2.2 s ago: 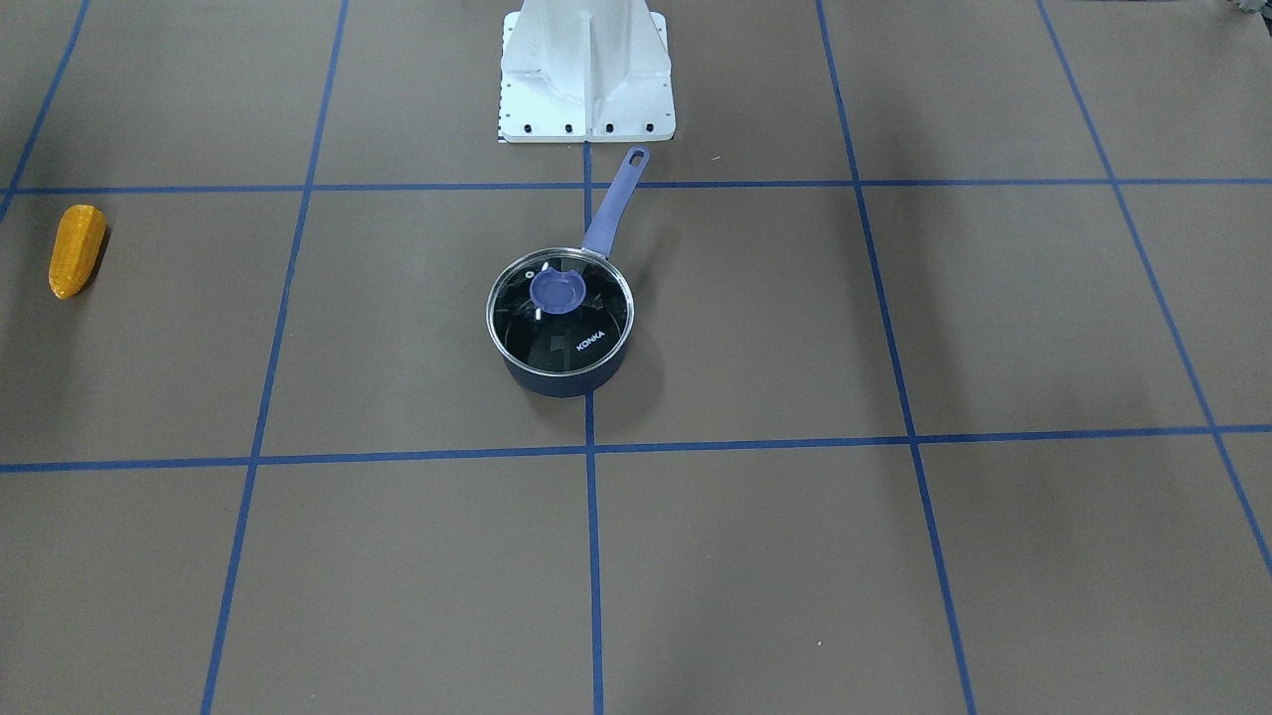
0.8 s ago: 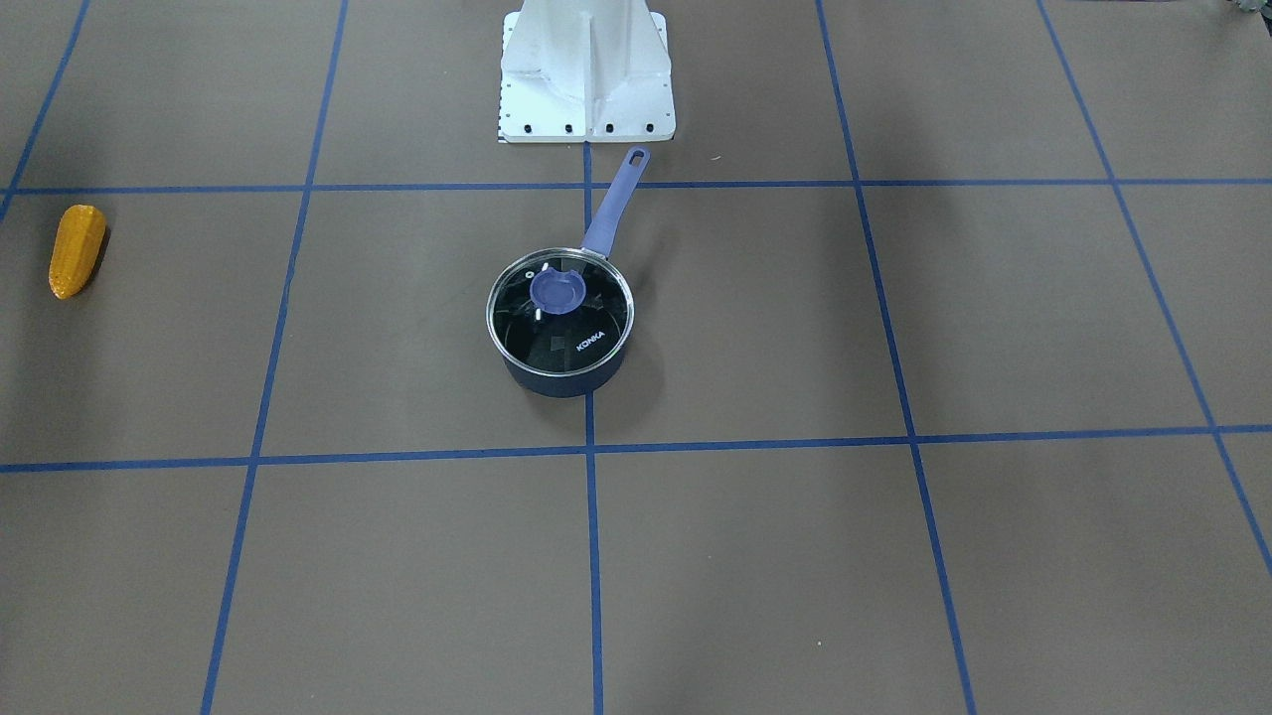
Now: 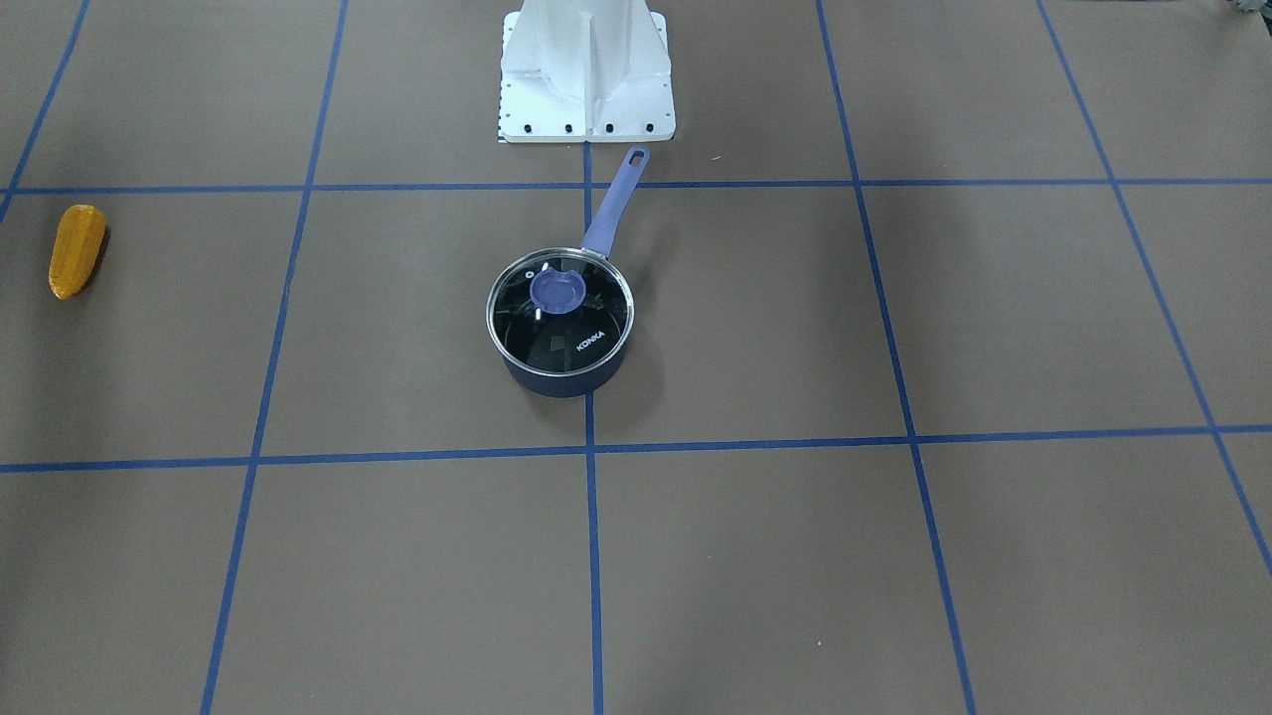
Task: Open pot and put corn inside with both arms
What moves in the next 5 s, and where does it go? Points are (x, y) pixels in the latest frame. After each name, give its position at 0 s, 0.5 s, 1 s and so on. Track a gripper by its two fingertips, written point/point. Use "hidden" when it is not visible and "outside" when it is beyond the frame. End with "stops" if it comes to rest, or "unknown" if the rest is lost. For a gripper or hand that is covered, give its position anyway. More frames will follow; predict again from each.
glass lid with blue knob: (560, 310) (560, 310) (560, 310) (560, 310) (560, 310) (560, 310) (562, 306) (564, 301) (566, 295) (706, 293) (869, 292)
robot's left gripper: outside (1260, 310)/(1174, 283) (957, 337)/(871, 325) (705, 302)/(623, 297) (594, 289)/(514, 290) (590, 289)/(513, 291) (590, 294)/(517, 296) (581, 298)/(526, 300) (589, 278)/(533, 277) (728, 247)/(672, 239) (924, 284)/(869, 269)

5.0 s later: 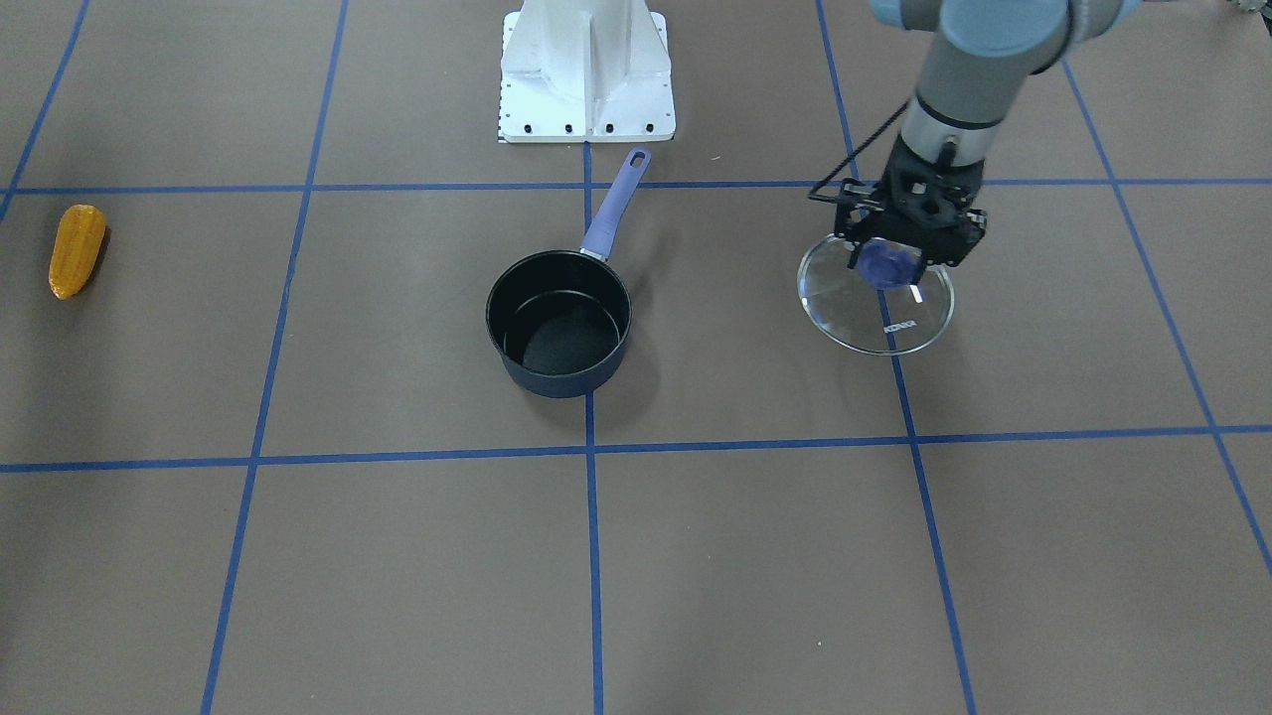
glass lid with blue knob: (877, 292) (1021, 283) (1047, 280) stops
robot's left gripper: (932, 285)/(877, 269) (1068, 280)/(1017, 260) (1085, 281)/(1042, 258) (1088, 283)/(1046, 260) (1107, 288)/(1047, 256) (1203, 315)/(1129, 285) outside outside outside stops
robot's right gripper: outside outside outside outside outside outside outside (13, 234)/outside (37, 251)/outside (93, 262)/(21, 264) (81, 268)/(48, 271)

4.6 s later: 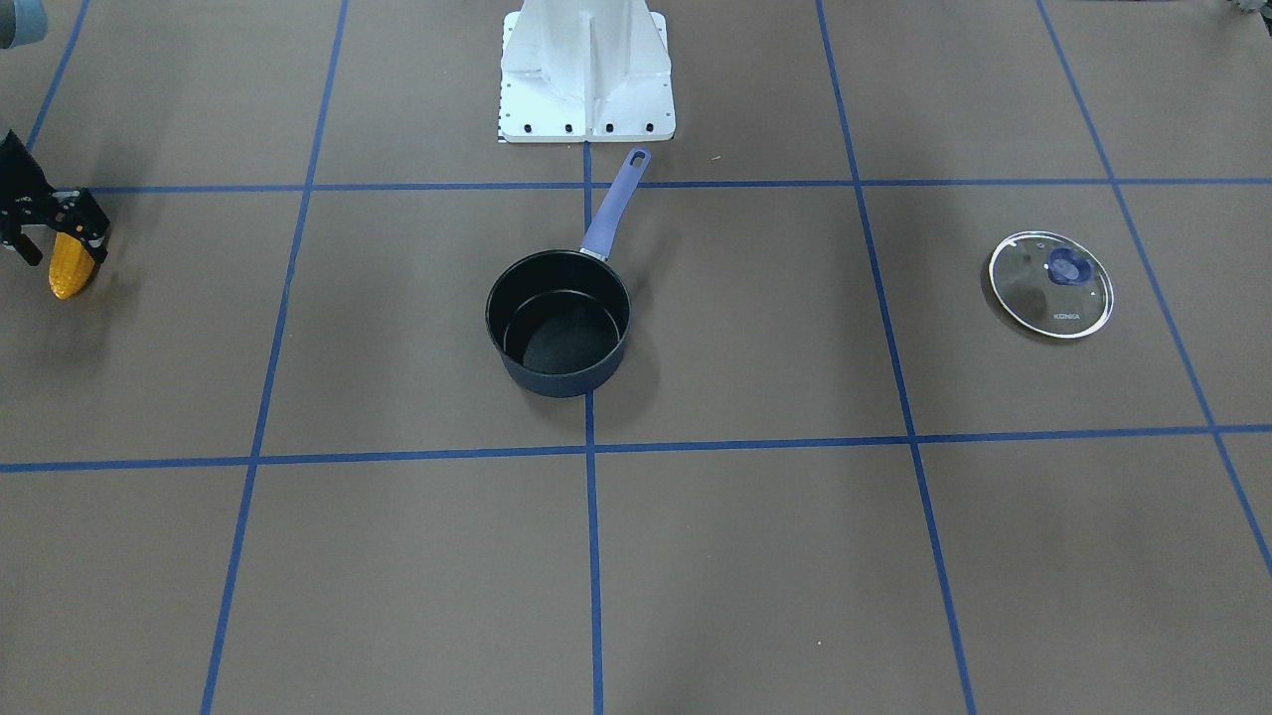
yellow corn cob: (77, 250) (92, 253) (120, 259) (267, 282) (414, 305) (547, 326) (567, 329) (582, 332) stops
robot's right gripper: (94, 262)/(26, 264) (83, 269)/(51, 271) (128, 276)/(96, 280) (268, 346)/(234, 349) (483, 336)/(447, 334) (566, 334)/(532, 330) (581, 332)/(530, 326) (526, 372)/(448, 362) (308, 438)/(215, 442) (24, 431)/outside outside

